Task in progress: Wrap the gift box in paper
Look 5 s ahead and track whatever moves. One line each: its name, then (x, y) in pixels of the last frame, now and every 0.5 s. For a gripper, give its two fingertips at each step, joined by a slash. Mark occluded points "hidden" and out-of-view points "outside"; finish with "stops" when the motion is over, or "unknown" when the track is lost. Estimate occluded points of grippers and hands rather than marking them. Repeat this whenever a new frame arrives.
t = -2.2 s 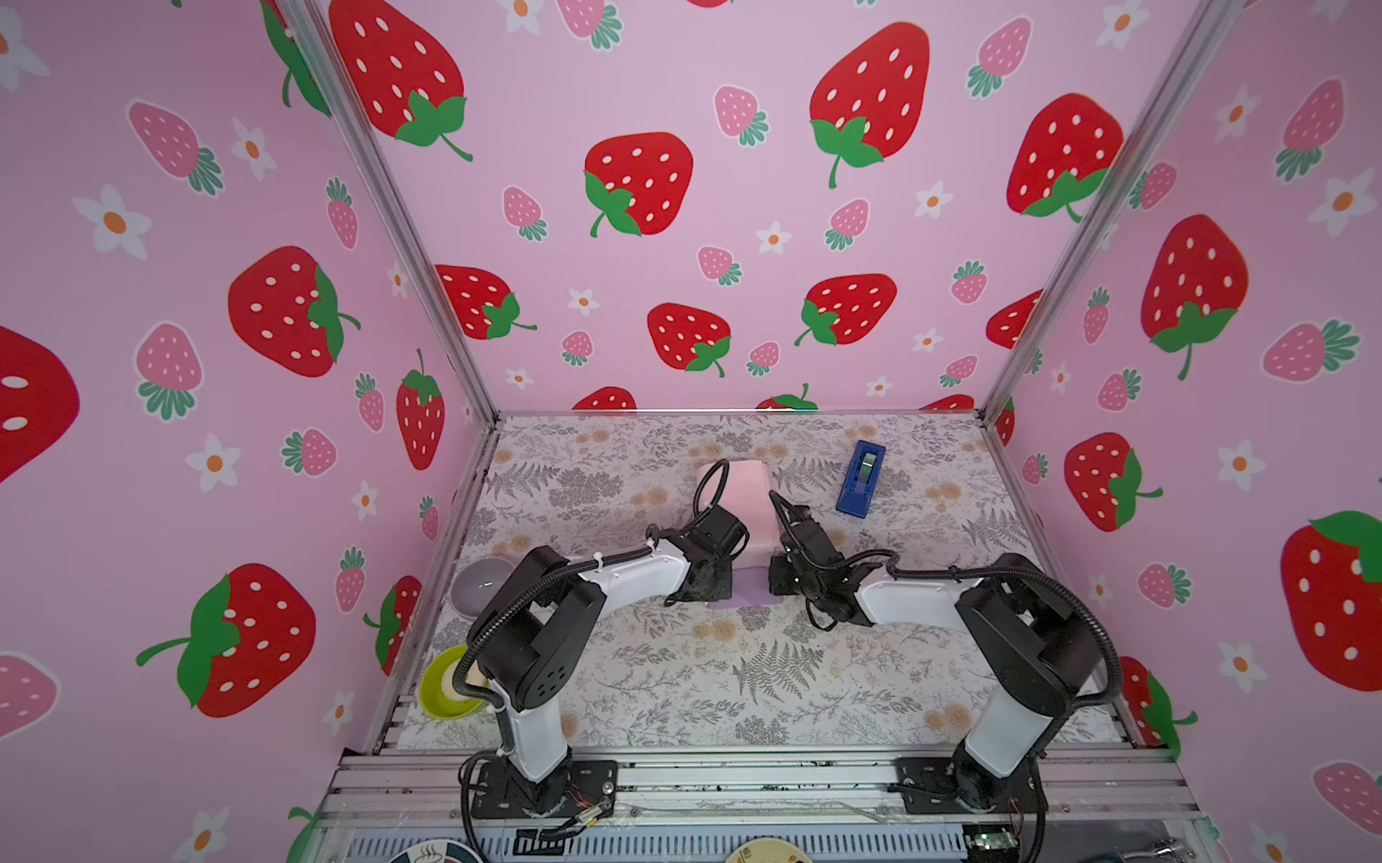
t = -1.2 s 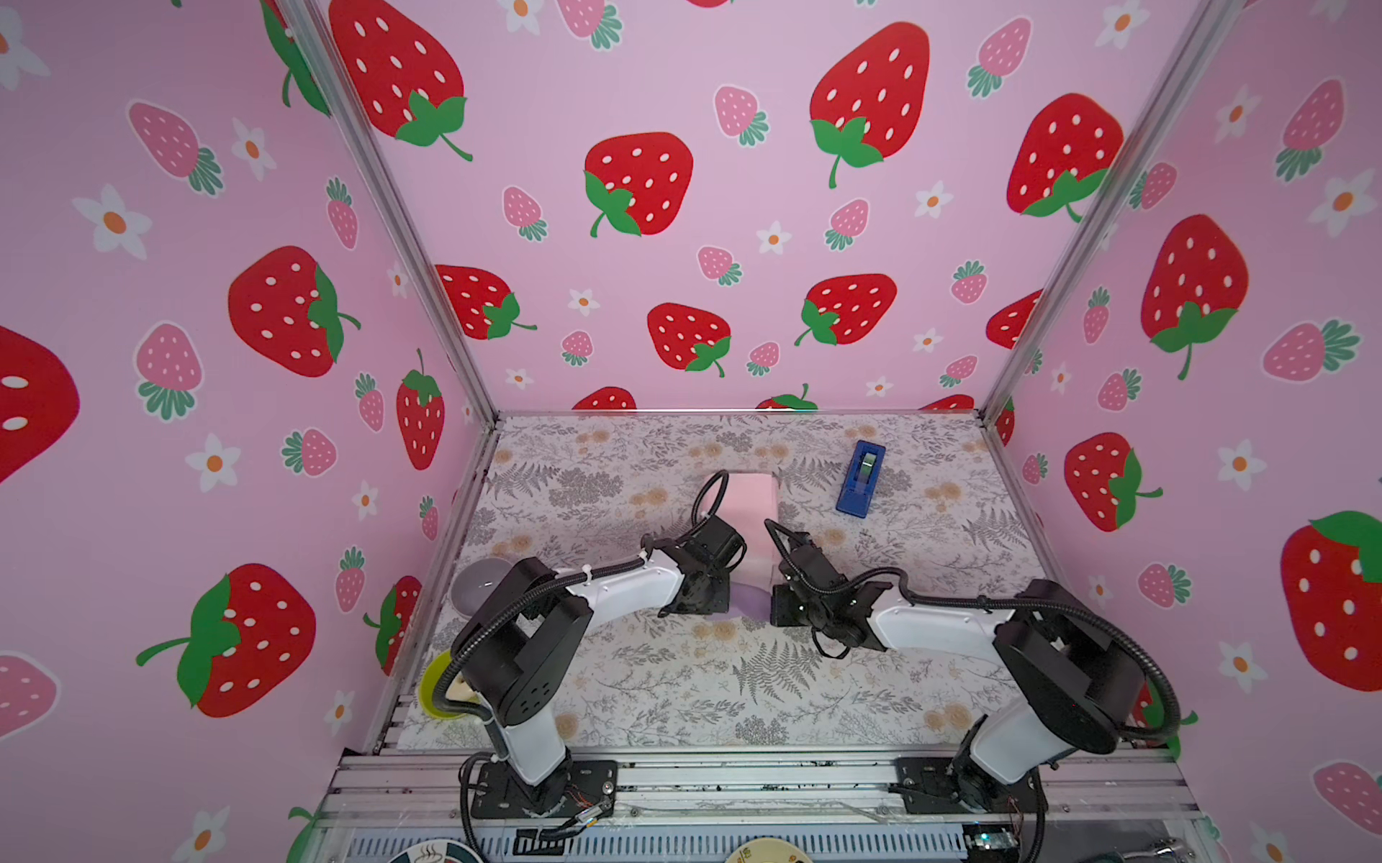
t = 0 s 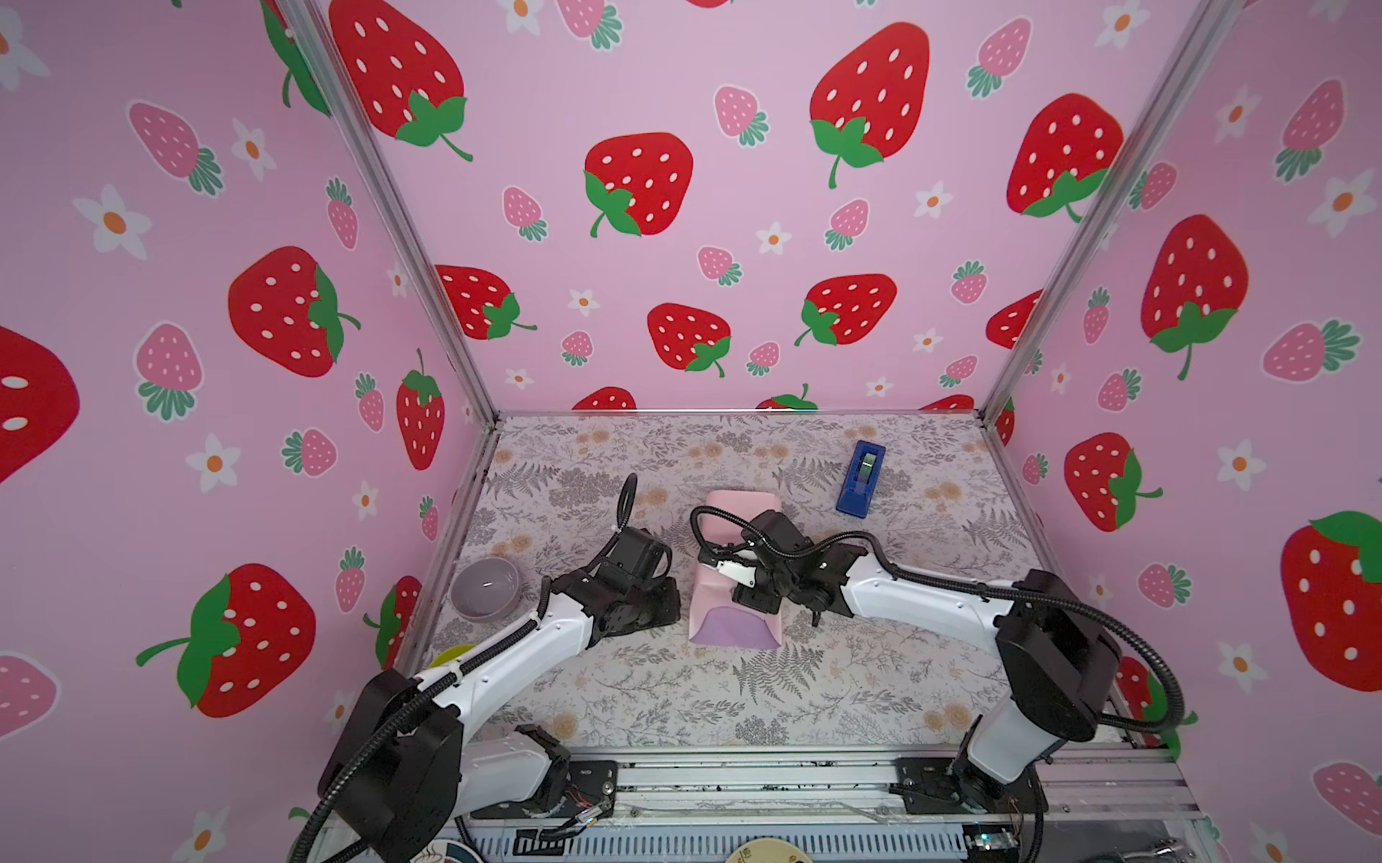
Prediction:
robot's left gripper: (666, 607)/(679, 605) (689, 614)/(695, 613) (706, 604)/(710, 602) (672, 595)/(678, 593) (695, 604)/(699, 603) (710, 606)/(713, 605) (723, 602)/(726, 601) stops
robot's right gripper: (731, 589)/(742, 559) (736, 586)/(742, 562) (735, 586)/(741, 562) (735, 586)/(741, 562) (735, 586)/(741, 562) (735, 586)/(741, 562) (735, 586)/(741, 562) (735, 585)/(741, 562) (776, 545)/(787, 538) (781, 608)/(783, 608) (761, 609)/(761, 609)

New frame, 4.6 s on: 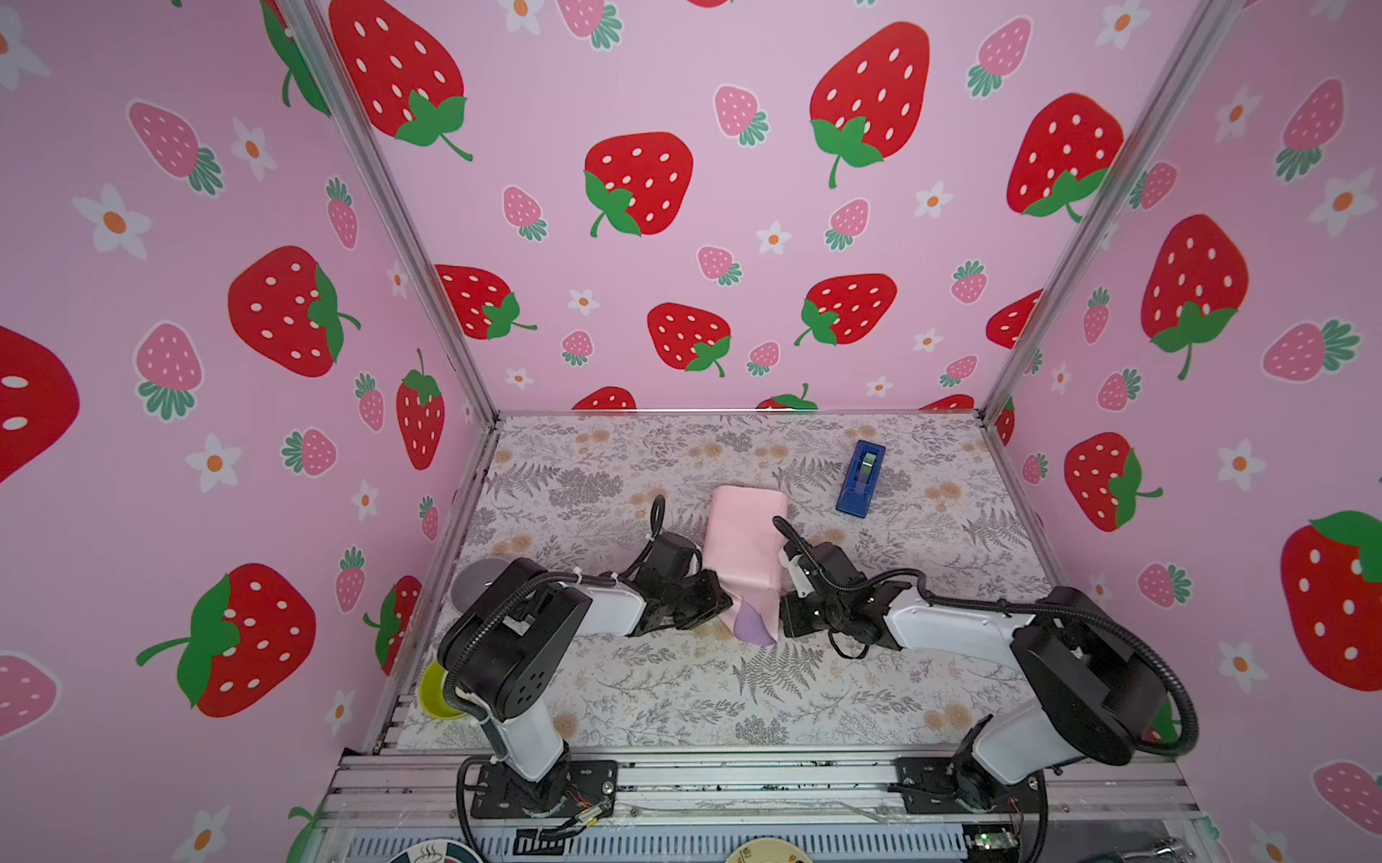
robot's right gripper: (775, 612)/(776, 612) (756, 607)/(757, 607) (749, 602)/(750, 602) (742, 598)/(743, 598) (744, 597)/(744, 597) (744, 595)/(744, 595) (743, 593)/(744, 594) (744, 594)/(744, 594) (744, 593)/(745, 593) (757, 579)/(763, 578) (755, 634)/(764, 618)

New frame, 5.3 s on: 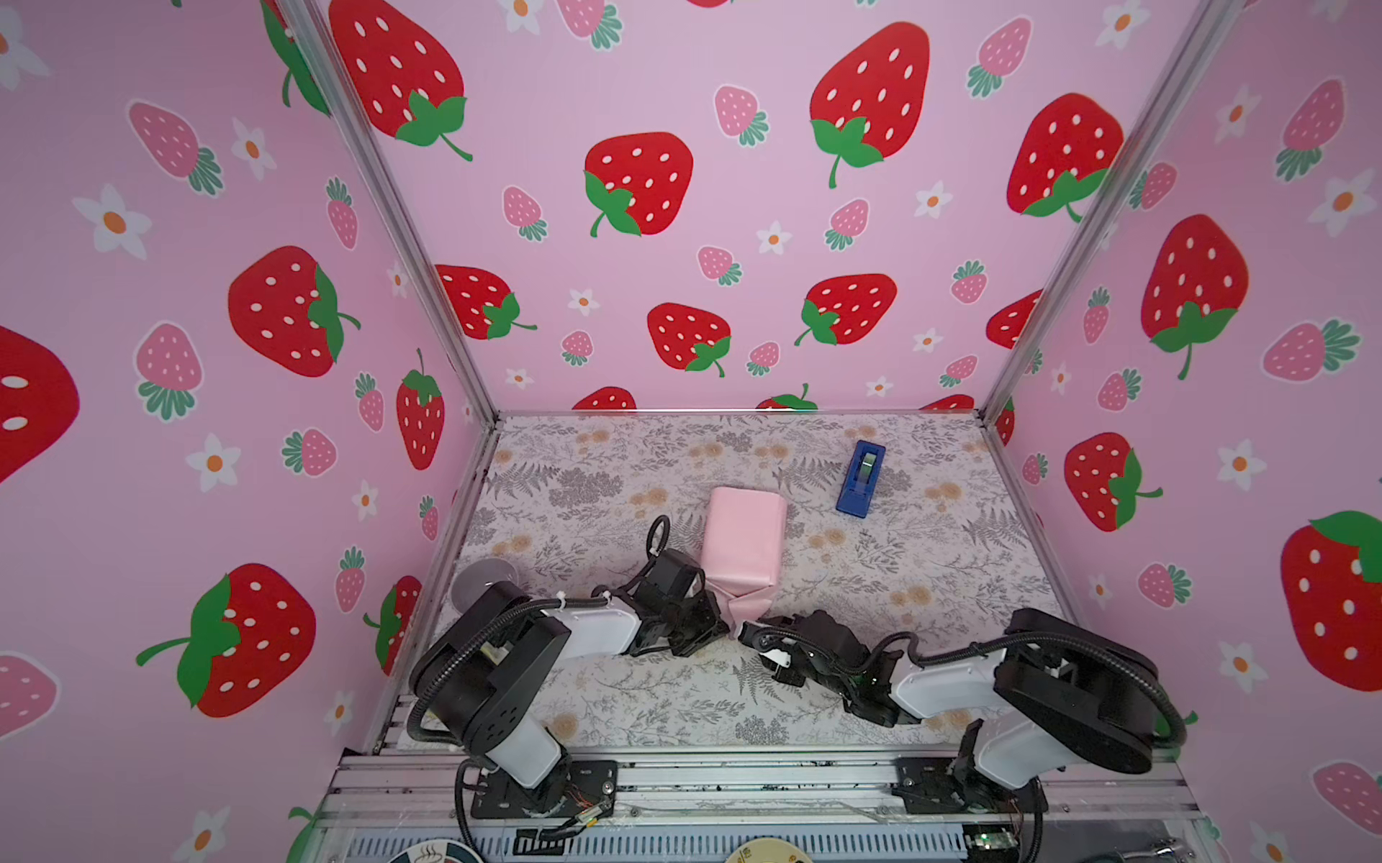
gift box in pink wrapping paper: (743, 548) (742, 549) (742, 551) (741, 552) (741, 559) (742, 582) stops
robot's left gripper: (727, 629)/(728, 629) (729, 629)/(729, 629) (733, 626)/(734, 626) (734, 621)/(734, 621) (728, 622)/(733, 618) (738, 575)/(741, 574) (748, 607)/(749, 606) (750, 604)/(751, 603) (706, 575)/(726, 577) (695, 583)/(722, 618) (707, 581)/(723, 628)
robot's right gripper: (751, 641)/(759, 621) (745, 637)/(750, 622) (740, 635)/(744, 622) (741, 632)/(743, 623) (746, 626)/(746, 626) (752, 654)/(752, 654) (754, 647)/(754, 647) (750, 631)/(750, 631) stops

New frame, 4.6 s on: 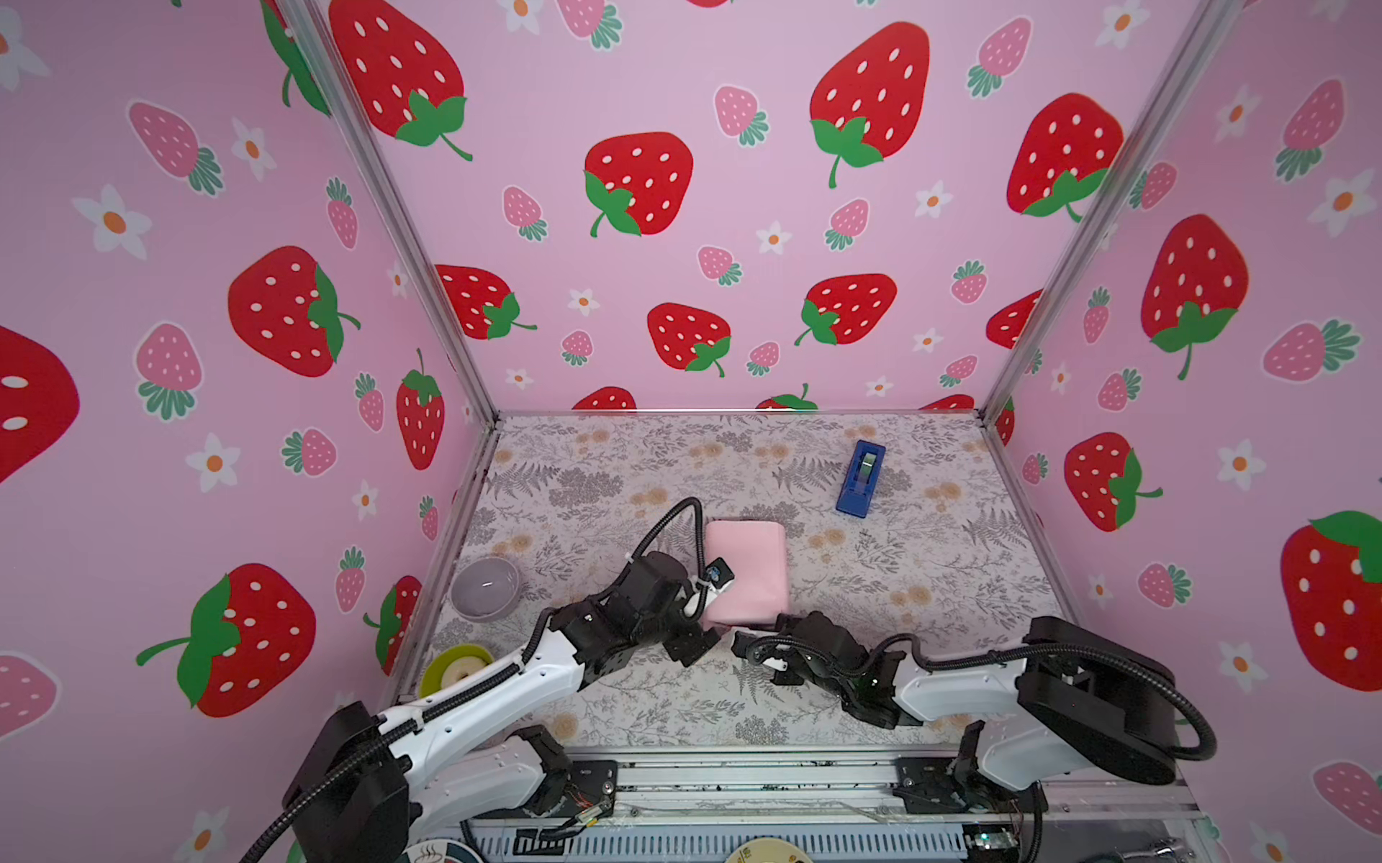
robot's right gripper: (754, 627)/(754, 627) (754, 625)/(754, 625) (754, 626)/(754, 625) (752, 628)/(756, 618) (775, 638)/(776, 636) (757, 629)/(758, 628) (756, 628)/(756, 628) (793, 563)/(797, 561) (888, 486)/(898, 490) (864, 478)/(869, 485) (858, 480)/(860, 486)

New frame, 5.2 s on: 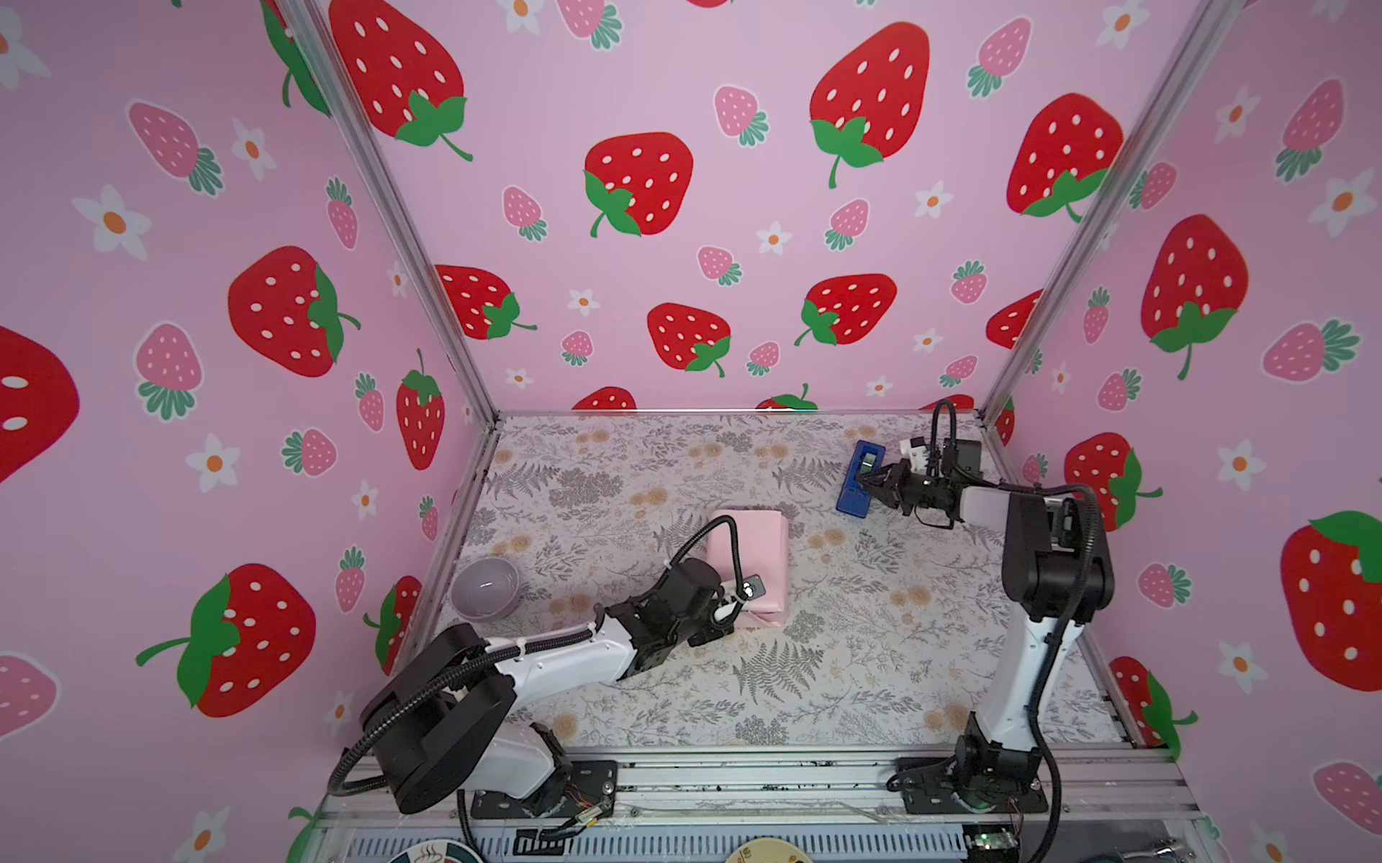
clear tape strip: (862, 479) (862, 479) (853, 498) (853, 517) (852, 522) (821, 538) (758, 571) (750, 599) (747, 609) stops
robot's right gripper: (856, 477)/(858, 482) (857, 475)/(857, 475) (845, 509)/(845, 509) (845, 539)/(845, 540) (853, 560)/(854, 560) (811, 536)/(811, 536) (754, 584)/(754, 584) (741, 607)/(741, 607) (741, 616)/(741, 616) (742, 619)/(745, 622) (743, 614)/(753, 624)

